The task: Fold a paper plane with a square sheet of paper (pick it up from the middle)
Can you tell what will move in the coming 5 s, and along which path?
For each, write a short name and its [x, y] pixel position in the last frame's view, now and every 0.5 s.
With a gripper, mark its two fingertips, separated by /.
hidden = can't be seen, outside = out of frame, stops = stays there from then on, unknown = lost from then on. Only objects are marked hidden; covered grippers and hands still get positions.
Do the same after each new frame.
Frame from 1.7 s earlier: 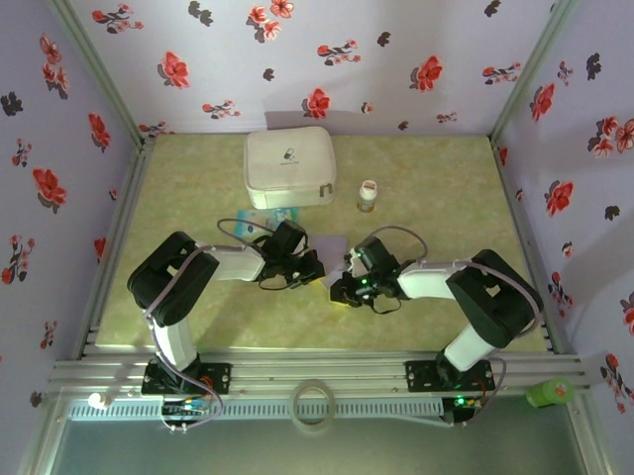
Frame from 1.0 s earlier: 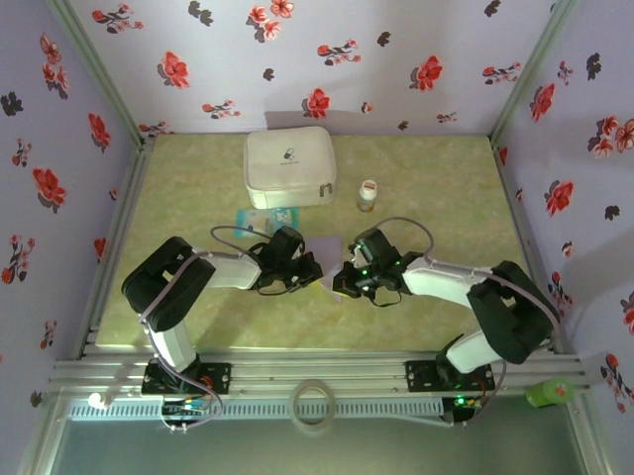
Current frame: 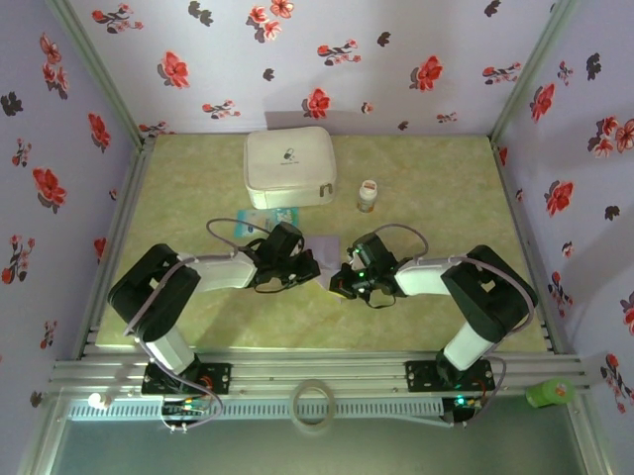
robot's left gripper: [319, 273]/[319, 273] [326, 281]/[327, 281] [316, 274]/[316, 274] [299, 264]/[299, 264] [314, 267]/[314, 267] [313, 274]/[313, 274] [313, 274]/[313, 274] [313, 274]/[313, 274] [312, 276]/[313, 275] [301, 273]/[307, 270] [292, 269]/[299, 264]
robot's right gripper: [330, 290]/[331, 290] [331, 290]/[331, 290] [331, 290]/[331, 290] [331, 290]/[331, 290] [334, 292]/[334, 293] [335, 293]/[335, 293] [323, 289]/[324, 289] [333, 299]/[335, 300] [354, 298]/[356, 299] [352, 283]/[360, 285] [340, 276]/[348, 279]

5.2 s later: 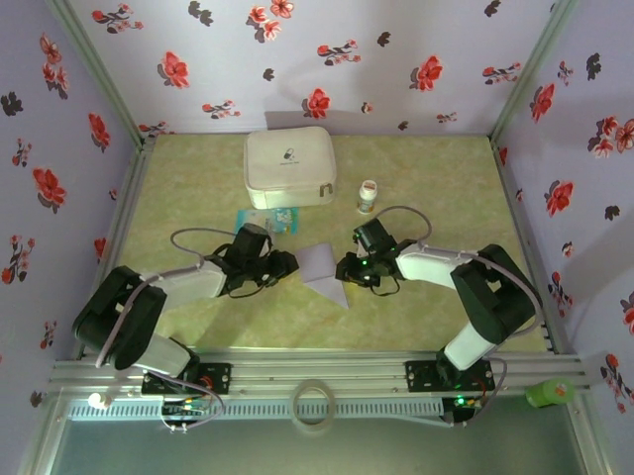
robot's left gripper: [290, 271]/[298, 266] [284, 268]/[291, 262] [281, 266]/[289, 260] [282, 265]/[290, 258] [286, 266]/[294, 258] [290, 267]/[297, 260] [290, 271]/[299, 263] [295, 269]/[305, 260] [301, 267]/[310, 258] [304, 267]/[312, 258] [308, 263]/[314, 257]

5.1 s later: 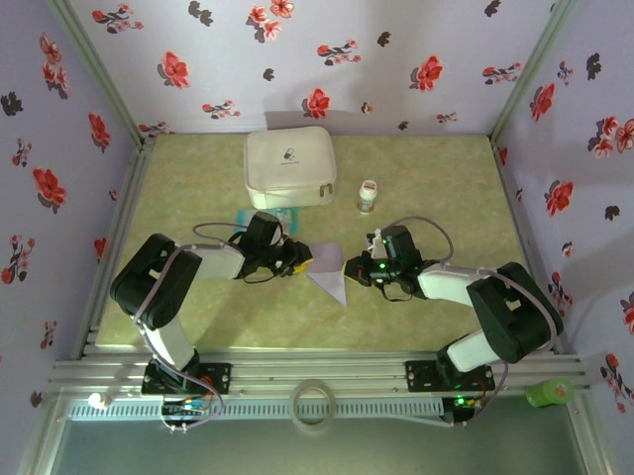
lavender folded paper: [327, 268] [328, 268] [326, 268] [325, 267] [324, 267] [323, 266] [321, 267] [318, 267] [315, 266] stops
robot's left gripper: [308, 262]/[313, 258] [311, 259]/[311, 259] [318, 254]/[318, 254] [315, 254]/[315, 254] [315, 254]/[315, 254] [314, 254]/[315, 253] [314, 254]/[314, 254] [304, 252]/[311, 244] [294, 251]/[302, 242] [293, 252]/[302, 243] [299, 257]/[304, 252]
robot's right gripper: [343, 271]/[343, 272] [344, 273]/[345, 273] [358, 268]/[369, 272] [338, 287]/[353, 280] [334, 293]/[346, 283] [335, 287]/[340, 283] [335, 285]/[337, 284] [333, 282]/[333, 282] [332, 284]/[332, 284] [328, 284]/[328, 284] [324, 283]/[324, 283]

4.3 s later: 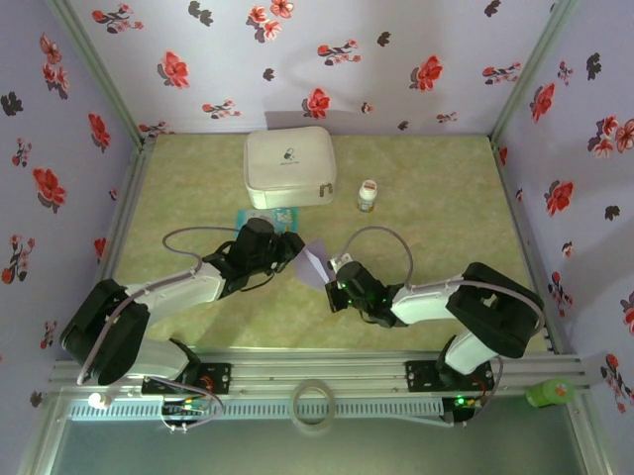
robot's left gripper: [293, 252]/[302, 243] [297, 255]/[303, 248] [301, 259]/[306, 255] [307, 257]/[311, 254] [312, 256]/[315, 254] [316, 257]/[318, 255] stops

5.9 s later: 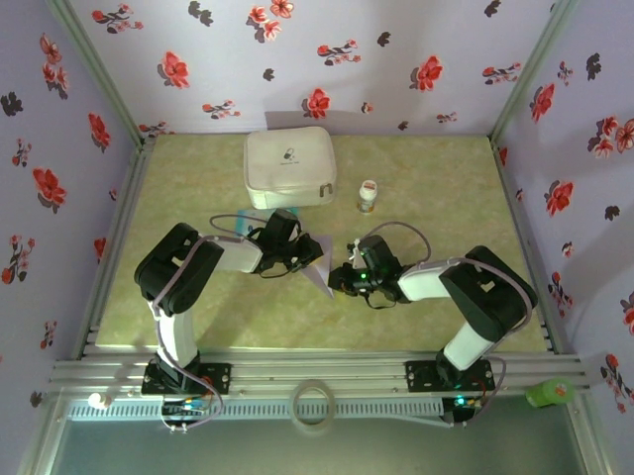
robot's right gripper: [328, 284]/[330, 285] [329, 287]/[331, 288] [331, 291]/[332, 292] [331, 292]/[332, 293] [332, 294]/[333, 294] [336, 286]/[343, 289] [322, 278]/[322, 278] [324, 285]/[324, 285] [327, 289]/[327, 289] [334, 301]/[334, 301] [331, 283]/[332, 283]

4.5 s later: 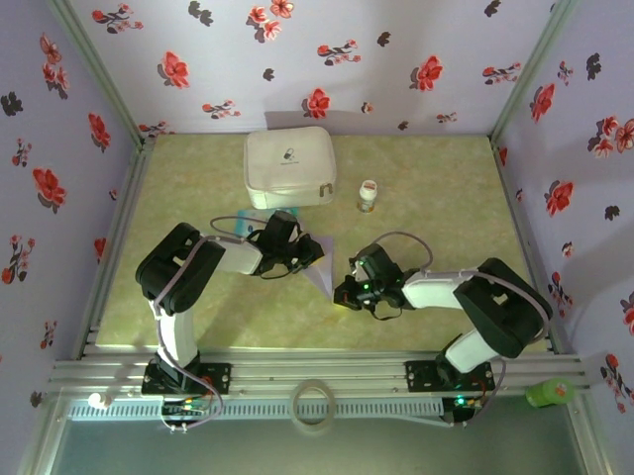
robot's left gripper: [321, 256]/[323, 254] [321, 256]/[323, 254] [317, 257]/[319, 256] [317, 258]/[319, 256] [315, 254]/[319, 251] [322, 261]/[323, 261] [315, 262]/[316, 261] [305, 252]/[306, 251] [300, 244]/[302, 243] [298, 243]/[299, 242] [302, 236]/[305, 235]
robot's right gripper: [334, 301]/[334, 301] [332, 283]/[332, 283] [323, 277]/[323, 277] [325, 277]/[325, 277] [327, 280]/[327, 280] [328, 279]/[328, 279] [329, 280]/[329, 280] [330, 281]/[330, 281] [331, 283]/[331, 283] stops

